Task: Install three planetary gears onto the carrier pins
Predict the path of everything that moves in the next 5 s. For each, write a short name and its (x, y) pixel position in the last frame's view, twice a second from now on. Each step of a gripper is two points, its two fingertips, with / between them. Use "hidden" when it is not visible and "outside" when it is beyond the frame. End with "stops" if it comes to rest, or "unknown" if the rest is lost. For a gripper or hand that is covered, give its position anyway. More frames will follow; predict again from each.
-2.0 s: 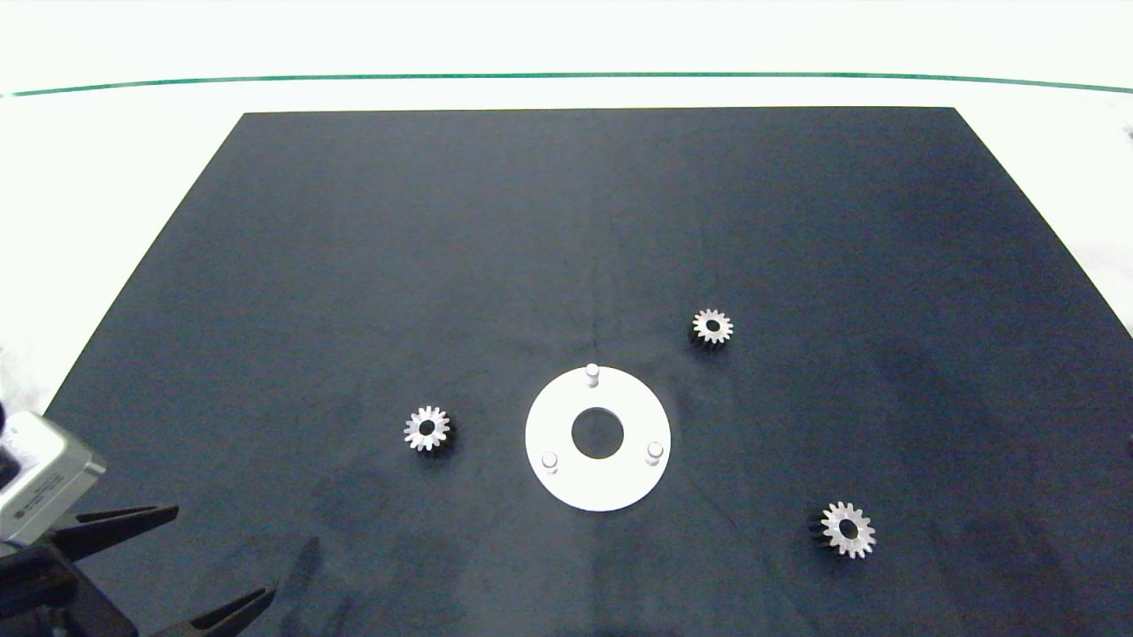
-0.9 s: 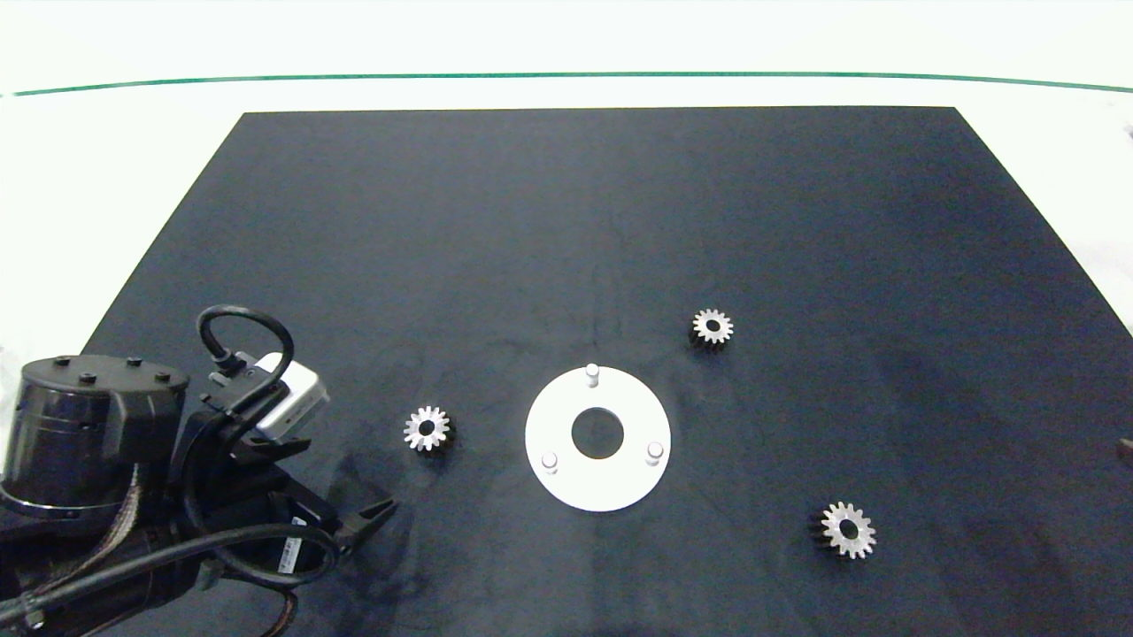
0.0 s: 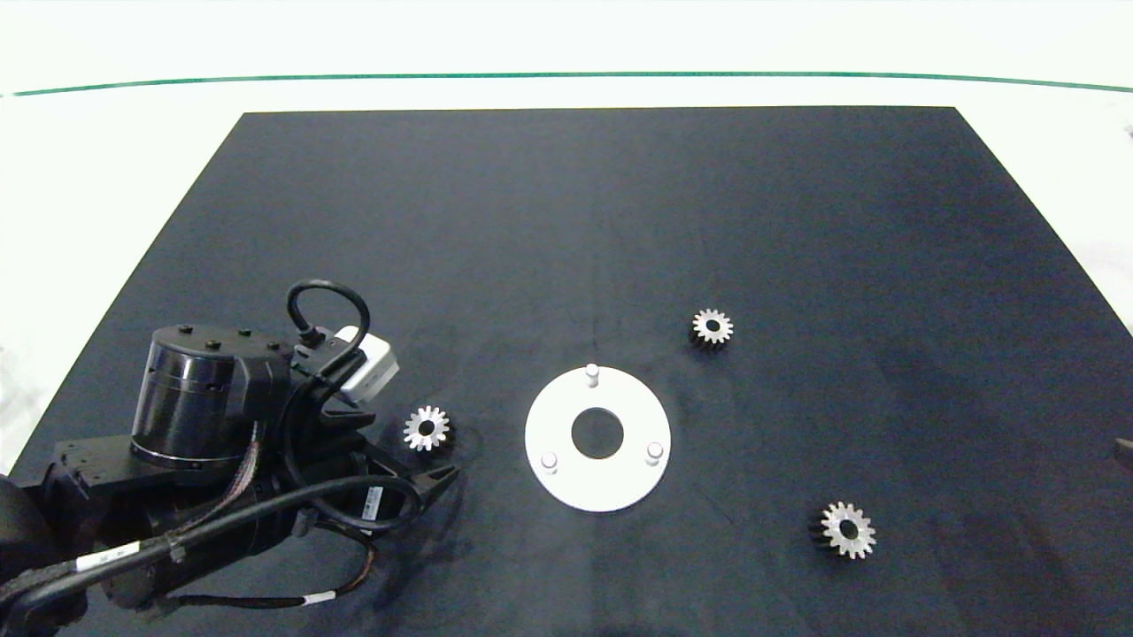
small silver gear: (428, 432) (428, 432) (428, 432) (428, 432) (428, 432) (430, 430) (432, 433) (433, 442) (434, 451) (469, 465) (524, 477)
robot's left gripper: (374, 422)/(455, 474) (395, 415)/(474, 465) (397, 417)/(469, 462) (404, 417)/(464, 453) (414, 419)/(461, 447) (421, 424)/(456, 445) (429, 428)/(451, 441) (427, 436)/(443, 446) (432, 446)/(448, 458) (470, 462)/(487, 478) (526, 478)/(543, 496)

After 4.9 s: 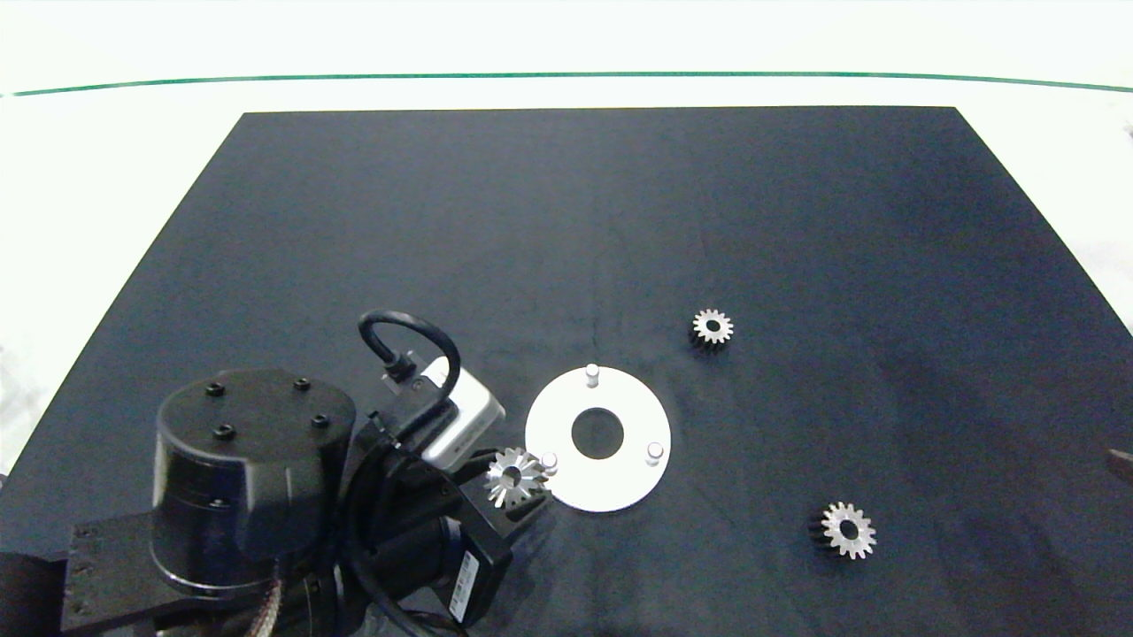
small silver gear: (519, 478) (555, 473) (556, 460) (552, 458) (545, 464) (552, 473) stops
robot's left gripper: (520, 476)/(537, 493) (557, 470)/(574, 487) (562, 457)/(578, 473) (541, 443)/(556, 458) (545, 459)/(561, 474) (523, 437)/(601, 518) (520, 433)/(599, 514) (467, 389)/(557, 466) (349, 385)/(449, 463) (271, 351)/(382, 421) (250, 343)/(363, 411)
robot's right gripper: (1131, 455)/outside (1126, 463)/outside (1122, 469)/outside (1117, 473)/outside (1116, 474)/outside (1113, 478)/outside (1109, 483)/outside (1066, 533)/outside (991, 567)/(1061, 525) (932, 537)/(996, 493) (869, 548)/(921, 494)

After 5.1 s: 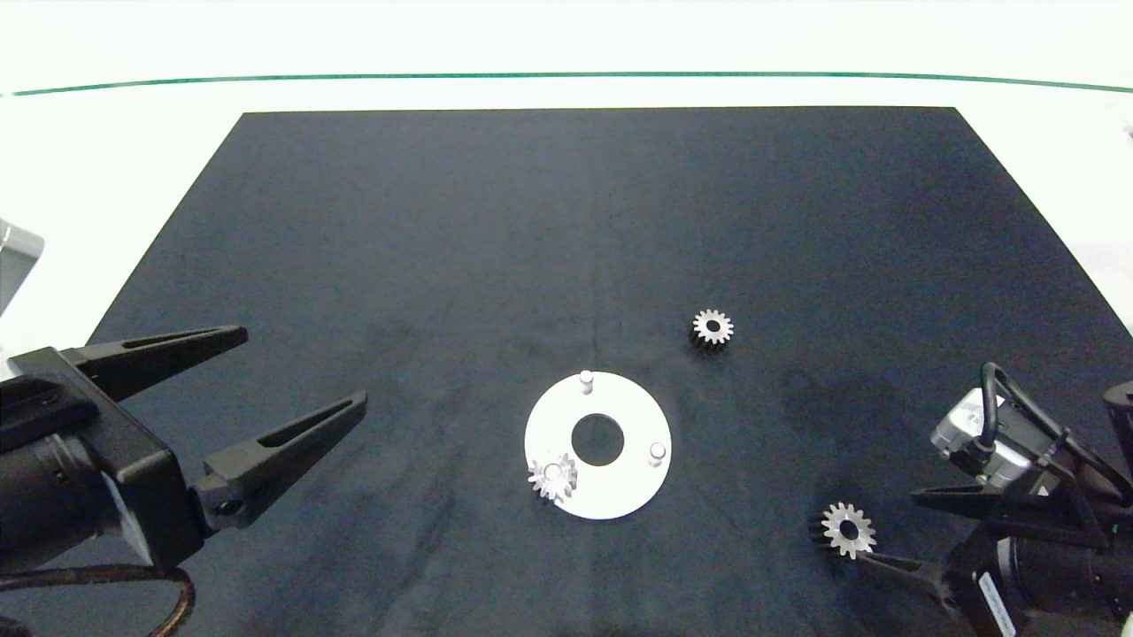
small silver gear: (844, 529) (844, 529) (844, 529) (844, 529) (844, 529) (848, 526) (851, 515) (833, 482) (784, 461) (724, 442) (693, 438)
robot's left gripper: (248, 342)/(361, 409) (233, 342)/(347, 409) (225, 343)/(340, 412) (226, 347)/(340, 417) (226, 354)/(340, 425) (226, 357)/(340, 428) (230, 366)/(342, 438) (223, 374)/(335, 448) (220, 382)/(331, 458) stops
robot's right gripper: (865, 549)/(917, 495) (848, 551)/(895, 490) (829, 556)/(876, 496) (822, 539)/(863, 490) (825, 541)/(856, 502) (830, 533)/(851, 507) (839, 530)/(853, 512) (823, 483)/(838, 467) (767, 453)/(783, 437) (712, 445)/(728, 429) (680, 443)/(696, 426)

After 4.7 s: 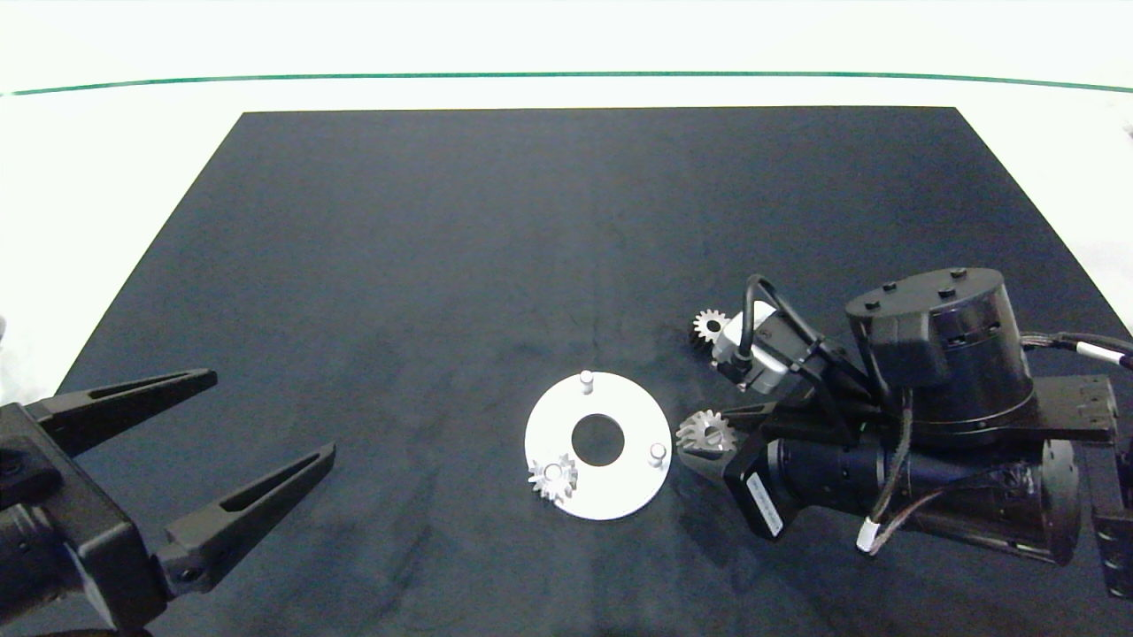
small silver gear: (706, 437) (681, 439) (671, 442) (661, 446) (646, 446) (644, 449) stops
robot's left gripper: (217, 385)/(329, 460) (217, 385)/(329, 460) (216, 386)/(328, 460) (216, 388)/(328, 464) (213, 397)/(323, 474) (207, 397)/(318, 474) (186, 386)/(300, 461) (175, 388)/(290, 463) (168, 386)/(283, 461) stops
robot's right gripper: (696, 438)/(712, 422) (671, 442)/(687, 425) (655, 448)/(671, 431) (650, 451)/(666, 434) (635, 447)/(650, 430) (602, 482)/(671, 405) (634, 424)/(706, 362) (672, 376)/(745, 326) (692, 341)/(766, 300) (684, 341)/(756, 302) (683, 342)/(746, 308)

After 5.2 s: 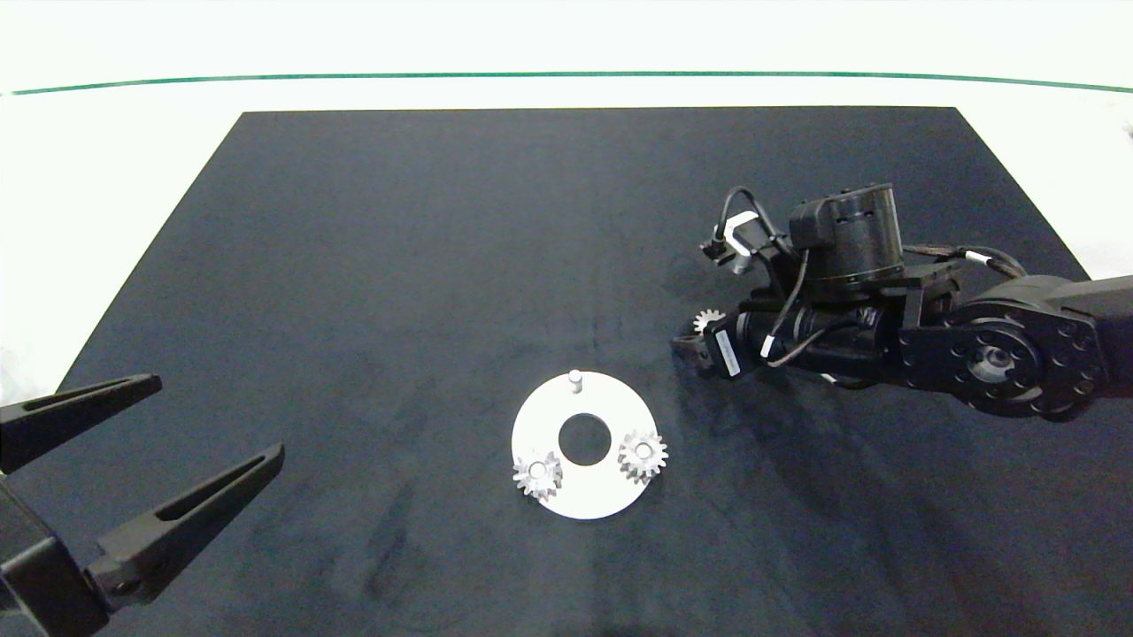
small silver gear: (712, 329) (712, 329) (712, 329) (712, 329) (713, 329) (707, 326) (674, 319) (646, 333) (620, 349) (597, 363) (588, 365)
robot's left gripper: (162, 390)/(279, 462) (163, 392)/(279, 464) (165, 396)/(281, 469) (164, 397)/(280, 470) (162, 398)/(278, 471) (166, 409)/(281, 484) (160, 412)/(275, 488) (120, 394)/(237, 471) (91, 390)/(209, 469) (86, 392)/(205, 471) (88, 402)/(205, 483)
robot's right gripper: (683, 336)/(741, 305) (688, 333)/(734, 308) (694, 334)/(730, 315) (698, 332)/(723, 319) (703, 331)/(719, 322) (697, 327)/(714, 318) (664, 324)/(681, 313) (636, 348)/(653, 334) (603, 359)/(619, 345) (588, 370)/(604, 356) (576, 371)/(593, 356)

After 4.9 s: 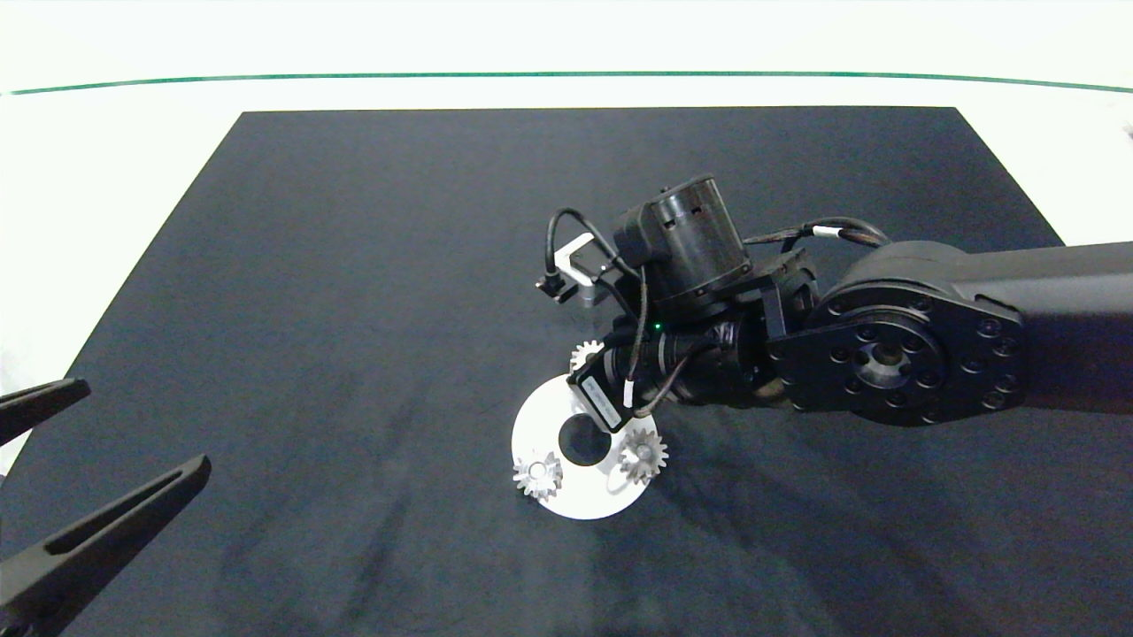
small silver gear: (641, 455) (641, 455) (641, 455) (636, 440) (635, 435) stops
small silver gear: (591, 363) (579, 372) (579, 375) (576, 357) (574, 356) (570, 352) (572, 338) stops
robot's left gripper: (85, 396)/(203, 476) (88, 404)/(205, 486) (79, 403)/(196, 486) (76, 410)/(193, 493) (67, 417)/(183, 504) (64, 419)/(180, 506) (65, 420)/(180, 508) (60, 423)/(176, 511) (60, 431)/(175, 521) (51, 431)/(165, 522) (47, 436)/(161, 528)
robot's right gripper: (581, 368)/(597, 354) (570, 378)/(586, 363) (572, 382)/(588, 368) (570, 363)/(586, 349) (566, 365)/(582, 351) (562, 358)/(578, 345) (561, 345)/(577, 332) stops

